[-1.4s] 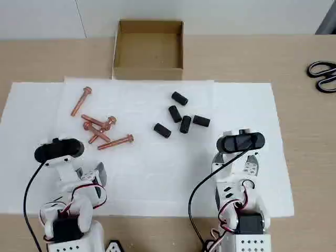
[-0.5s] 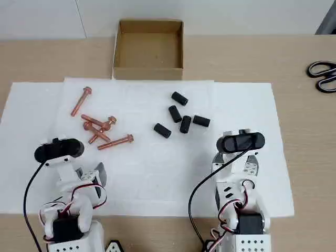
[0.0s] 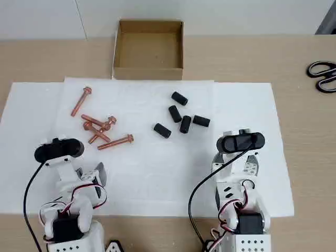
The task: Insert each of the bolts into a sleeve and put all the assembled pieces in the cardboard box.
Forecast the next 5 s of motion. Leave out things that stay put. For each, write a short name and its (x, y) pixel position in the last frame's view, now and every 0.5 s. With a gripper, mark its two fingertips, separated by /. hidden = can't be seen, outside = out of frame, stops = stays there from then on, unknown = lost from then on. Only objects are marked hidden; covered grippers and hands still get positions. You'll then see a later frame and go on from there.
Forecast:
black sleeve: (201, 121) (201, 121) (201, 121) (201, 121) (201, 121) hidden hidden hidden (221, 109) (223, 111) (220, 112)
left gripper: (80, 167)/(101, 162) (65, 160)/(87, 152) (50, 152)/(74, 142) (43, 143)/(67, 133) (56, 140)/(77, 136) (51, 147)/(73, 140) (50, 148)/(72, 141) (50, 148)/(72, 141) (53, 142)/(74, 137) (64, 116)/(83, 118) (73, 100)/(89, 106)
right gripper: (220, 151)/(250, 152) (234, 144)/(270, 146) (249, 137)/(289, 139) (250, 127)/(291, 127) (211, 121)/(234, 108) (198, 128)/(211, 112) (197, 129)/(206, 114) (202, 123)/(208, 114) (217, 112)/(226, 104) (218, 113)/(227, 106) (215, 114)/(225, 108)

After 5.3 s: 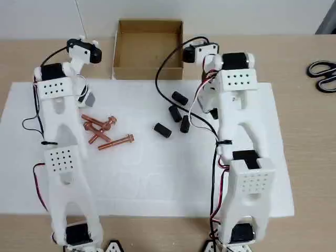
black sleeve: (214, 112) (212, 112) (211, 112) hidden hidden (191, 121) (191, 131) stops
copper bolt: hidden hidden hidden (53, 53) (69, 63) (89, 75) (148, 70) (184, 86) (181, 87) (175, 91) (186, 98)
left gripper: (76, 100)/(91, 106) (74, 94)/(85, 98) (72, 88)/(78, 90) (54, 59)/(62, 59) (66, 64)/(75, 63) (86, 77)/(95, 76) (143, 69)/(154, 70) (180, 86)/(190, 85) (176, 84)/(186, 85) (171, 87)/(181, 87) (182, 95)/(192, 97)
right gripper: (209, 113)/(219, 109) (208, 113)/(217, 109) (206, 113)/(215, 109) (208, 105)/(219, 98) (198, 110)/(209, 104) (185, 119)/(196, 114) (185, 127)/(197, 124) (184, 131)/(198, 127) (181, 131)/(195, 126) stops

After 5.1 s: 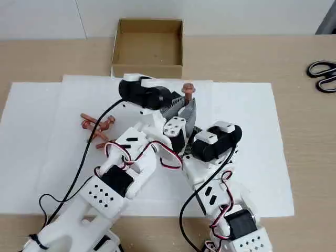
black sleeve: (191, 133) (191, 134) hidden hidden (197, 122) (205, 85) (184, 44) (171, 51) (173, 57) hidden hidden
copper bolt: (188, 100) (188, 106) (186, 116) (187, 125) (195, 118) (203, 81) (190, 38) hidden (172, 52) hidden hidden
left gripper: (184, 97)/(194, 99) (185, 104)/(194, 106) (182, 116)/(192, 118) (162, 113)/(182, 116) (121, 110)/(149, 111) (72, 119)/(95, 115) (57, 127)/(83, 123) (55, 131)/(83, 129) (55, 132)/(83, 131) (57, 134)/(85, 134) (58, 137)/(86, 137)
right gripper: (181, 131)/(195, 127) (181, 132)/(196, 128) (181, 132)/(195, 128) (181, 132)/(195, 127) (187, 120)/(202, 115) (196, 84)/(210, 79) (177, 43)/(190, 40) (165, 48)/(178, 45) (166, 47)/(187, 45) (169, 57)/(191, 52) (164, 88)/(180, 80)

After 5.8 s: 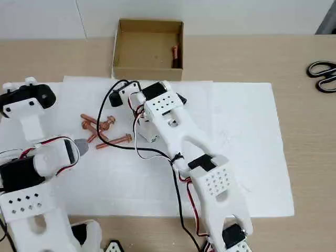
black sleeve: hidden (161, 127) (163, 120) hidden hidden hidden hidden hidden hidden hidden hidden
copper bolt: (114, 141) (114, 141) (114, 141) (114, 141) (114, 141) (116, 142) (121, 145) (121, 139) hidden hidden hidden
left gripper: (60, 141)/(88, 143) (60, 140)/(87, 141) (65, 133)/(90, 137) (84, 129)/(106, 139) (106, 136)/(123, 151) (114, 138)/(129, 152) (120, 141)/(126, 147) (119, 131)/(125, 137) (116, 109)/(122, 113) (119, 101)/(127, 103) (122, 93)/(132, 92)
right gripper: (154, 139)/(164, 124) (157, 130)/(165, 121) (164, 117)/(173, 109) (174, 110)/(183, 102) (179, 108)/(188, 101) (193, 100)/(203, 93) (193, 100)/(203, 93) (194, 99)/(205, 92) (203, 94)/(214, 88) (194, 105)/(206, 99) (186, 115)/(198, 110)

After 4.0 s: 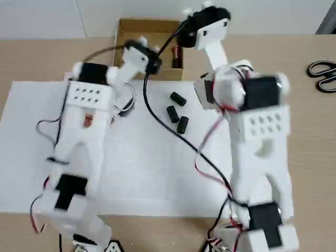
black sleeve: hidden hidden hidden (185, 127) (179, 134) (177, 138) (177, 138) (177, 138) (177, 137) (176, 137) (193, 131)
copper bolt: hidden hidden hidden (136, 99) (159, 106) (170, 112) (170, 112) (170, 114) (172, 122) (175, 129) (191, 125)
left gripper: (116, 109)/(122, 113) (119, 101)/(127, 103) (122, 93)/(132, 92) (129, 88)/(140, 86) (150, 94)/(162, 94) (162, 100)/(174, 100) (163, 100)/(175, 100) (163, 102)/(175, 103) (163, 115)/(176, 117) (164, 128)/(177, 131) (117, 115)/(155, 113)
right gripper: (203, 94)/(214, 88) (194, 105)/(206, 99) (186, 115)/(198, 110) (178, 125)/(191, 120) (172, 134)/(185, 128) (170, 139)/(183, 132) (171, 139)/(183, 132) (171, 139)/(183, 132) (170, 138)/(183, 132) (170, 138)/(183, 132) (185, 131)/(198, 126)

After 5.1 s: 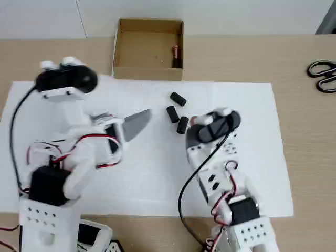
black sleeve: (196, 130) (186, 103) (175, 76) (167, 56) (168, 61) stops
copper bolt: (194, 124) hidden hidden hidden (167, 55) stops
black sleeve: (183, 125) (183, 125) (183, 125) (183, 125) (183, 125) (183, 125) (183, 125) (184, 125) (185, 126) (193, 115) (196, 110)
left gripper: (108, 112)/(151, 110) (100, 121)/(142, 120) (92, 130)/(133, 130) (86, 138)/(127, 138) (86, 138)/(127, 138) (86, 138)/(127, 138) (86, 138)/(127, 138) (86, 138)/(127, 138) (86, 138)/(127, 138) (86, 138)/(127, 138) (87, 135)/(122, 132)
right gripper: (188, 129)/(202, 124) (179, 103)/(191, 98) (169, 76)/(181, 72) (160, 55)/(175, 51) (161, 53)/(185, 50) (171, 59)/(193, 55) (180, 90)/(201, 87) (179, 106)/(197, 104) (179, 122)/(192, 120) (187, 115)/(199, 112) (190, 110)/(202, 107)

